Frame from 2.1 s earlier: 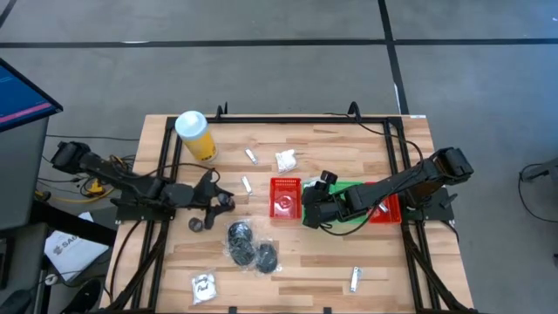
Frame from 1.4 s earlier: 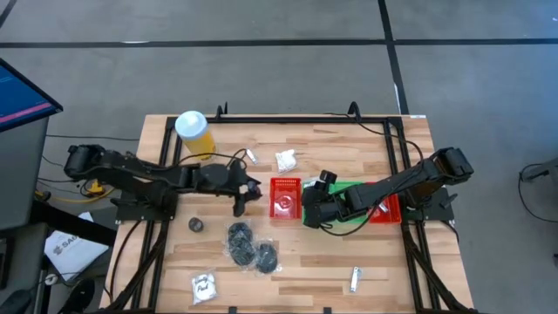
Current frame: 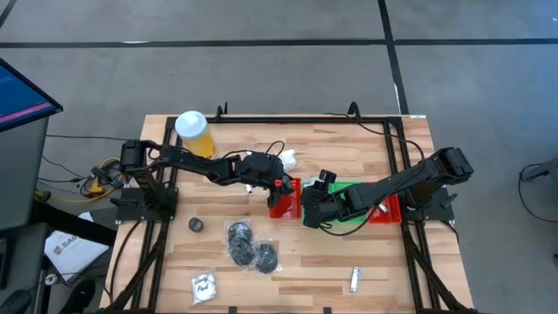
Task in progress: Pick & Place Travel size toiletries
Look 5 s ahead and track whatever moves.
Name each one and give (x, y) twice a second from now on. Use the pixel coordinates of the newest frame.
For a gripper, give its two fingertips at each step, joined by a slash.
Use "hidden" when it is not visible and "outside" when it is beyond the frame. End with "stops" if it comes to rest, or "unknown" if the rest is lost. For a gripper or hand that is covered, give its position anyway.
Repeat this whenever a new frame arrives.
robot's left gripper: (294, 180)/(295, 191) (294, 181)/(295, 189) (294, 179)/(295, 188) (279, 181)/(279, 191) (253, 204)/(251, 214) (242, 216)/(239, 224) (231, 224)/(228, 231) (233, 223)/(227, 235) (225, 236)/(217, 249) (222, 235)/(216, 246) (214, 235)/(207, 245)

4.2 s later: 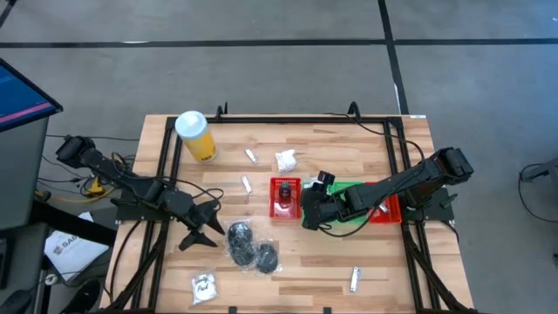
robot's left gripper: (224, 235)/(217, 247) (219, 233)/(213, 243) (214, 235)/(208, 244) (215, 233)/(210, 241) (216, 230)/(211, 238) (214, 229)/(210, 235) (215, 223)/(211, 229) (214, 225)/(210, 232) stops
robot's right gripper: (302, 199)/(305, 190) (302, 199)/(305, 190) (301, 199)/(305, 190) (301, 199)/(305, 190) (300, 199)/(303, 190) (300, 198)/(303, 189) (300, 197)/(303, 188) (300, 197)/(303, 188) (287, 197)/(291, 188) (276, 195)/(281, 187) (276, 195)/(281, 187)

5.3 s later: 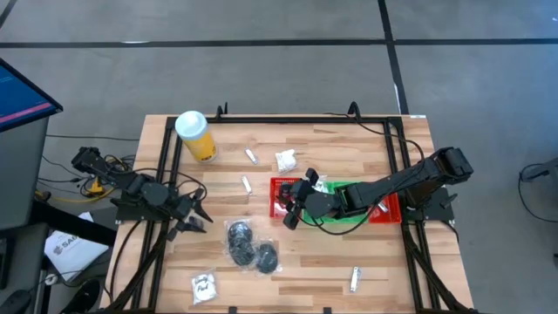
dark gray roll-on deodorant: (196, 225) (196, 225) (197, 225) (197, 226) (198, 226) (199, 225) (200, 225) (202, 224) (204, 223) (208, 220) (213, 214)
robot's left gripper: (212, 223)/(207, 233) (213, 221)/(204, 236) (214, 221)/(205, 238) (213, 221)/(205, 238) (213, 220)/(207, 237) (215, 220)/(207, 237) (218, 220)/(210, 237) (220, 218)/(214, 236) (219, 220)/(215, 232) (222, 217)/(219, 228) (228, 209)/(227, 220)

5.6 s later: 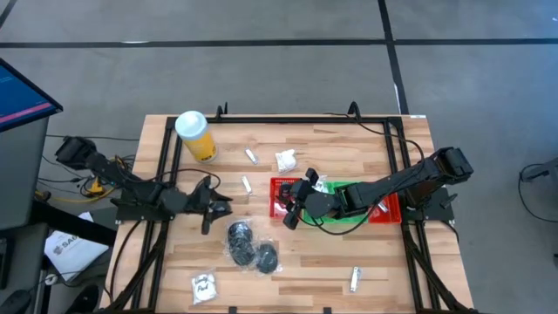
dark gray roll-on deodorant: (219, 208) (230, 206) (247, 203) (261, 199) (272, 196) (278, 194) (281, 194) (283, 199) (286, 206) stops
robot's left gripper: (233, 201)/(233, 211) (244, 201)/(243, 211) (264, 199)/(263, 209) (275, 195)/(275, 205) (284, 193)/(284, 203) (291, 191)/(292, 201) (291, 190)/(292, 200) (292, 193)/(292, 200) (292, 192)/(292, 199) (269, 184)/(270, 190) (254, 179)/(255, 185)
robot's right gripper: (276, 195)/(281, 187) (276, 195)/(281, 187) (276, 195)/(281, 187) (274, 193)/(279, 185) (281, 201)/(284, 194) (300, 204)/(302, 196) (303, 199)/(305, 192) stops

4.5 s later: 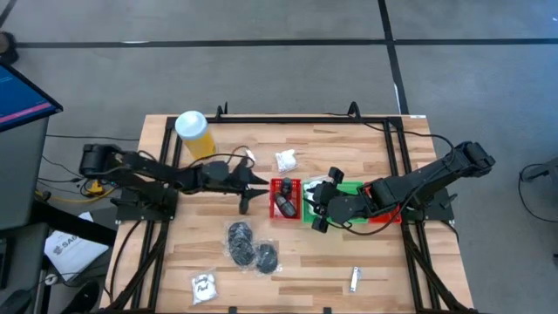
robot's left gripper: (269, 184)/(270, 190) (254, 179)/(255, 185) (247, 174)/(248, 180) (248, 173)/(248, 179) (249, 177)/(247, 183) (248, 179)/(244, 186) (248, 182)/(245, 189) (248, 184)/(244, 190) (247, 187)/(246, 187) (247, 187)/(247, 187) (257, 181)/(257, 182)

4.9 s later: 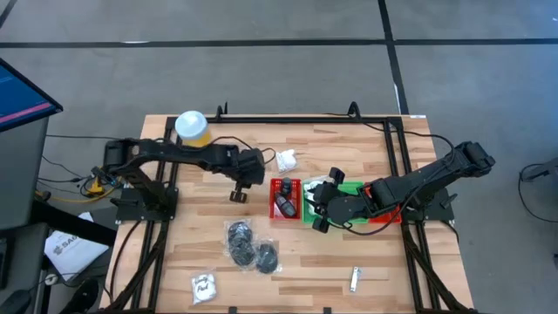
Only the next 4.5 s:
robot's left gripper: (254, 182)/(254, 182) (269, 183)/(269, 184) (287, 185)/(287, 185) (290, 185)/(290, 185) (292, 182)/(292, 183) (294, 182)/(294, 182) (296, 183)/(296, 184) (296, 182)/(296, 184) (284, 179)/(284, 180) (281, 181)/(281, 182)
robot's right gripper: (305, 198)/(308, 191) (304, 198)/(307, 191) (299, 197)/(301, 190) (289, 185)/(292, 177) (288, 188)/(290, 180) (284, 186)/(286, 178) (285, 183)/(285, 181) (288, 182)/(289, 180) (304, 181)/(305, 179) (346, 176)/(347, 175)

